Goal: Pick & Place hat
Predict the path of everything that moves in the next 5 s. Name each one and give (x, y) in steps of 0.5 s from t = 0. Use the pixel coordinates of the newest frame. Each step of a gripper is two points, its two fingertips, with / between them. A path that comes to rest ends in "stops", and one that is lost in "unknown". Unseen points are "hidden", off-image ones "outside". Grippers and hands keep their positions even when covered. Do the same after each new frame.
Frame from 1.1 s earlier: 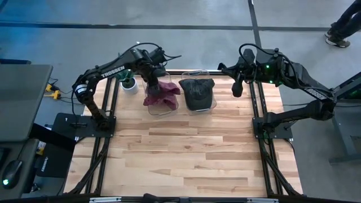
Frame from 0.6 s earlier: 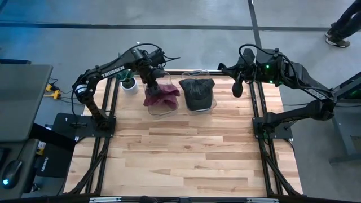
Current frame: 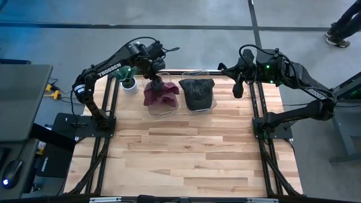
robot's left gripper: (156, 79)/(159, 85) (160, 84)/(165, 88) (170, 90)/(174, 94) (169, 90)/(173, 94) (179, 95)/(183, 100) (188, 96)/(192, 101) (204, 106)/(208, 110) (200, 106)/(204, 110) (210, 103)/(212, 107) (204, 101)/(207, 106) (168, 92)/(171, 97)
robot's right gripper: (222, 72)/(222, 72) (229, 72)/(229, 72) (238, 78)/(238, 78) (247, 86)/(247, 86) (248, 92)/(248, 92) (244, 99)/(244, 99) (238, 102)/(238, 102) (236, 103)/(236, 103) (234, 103)/(234, 103) (232, 105)/(232, 105) (231, 105)/(231, 105)

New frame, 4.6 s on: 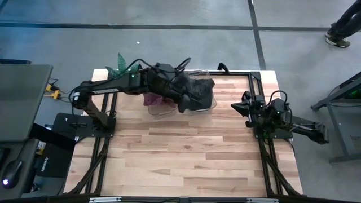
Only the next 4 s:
robot's left gripper: (201, 100)/(203, 104) (159, 85)/(161, 91) (129, 91)/(127, 96) (142, 108)/(140, 111) (147, 115)/(145, 117) (148, 114)/(146, 116) (148, 113)/(147, 115) stops
robot's right gripper: (232, 105)/(232, 105) (231, 105)/(231, 105) (231, 105)/(231, 105) (231, 105)/(231, 105) (233, 107)/(233, 107) (235, 107)/(235, 107) (229, 115)/(229, 115) (225, 119)/(225, 119) (225, 119)/(225, 119)

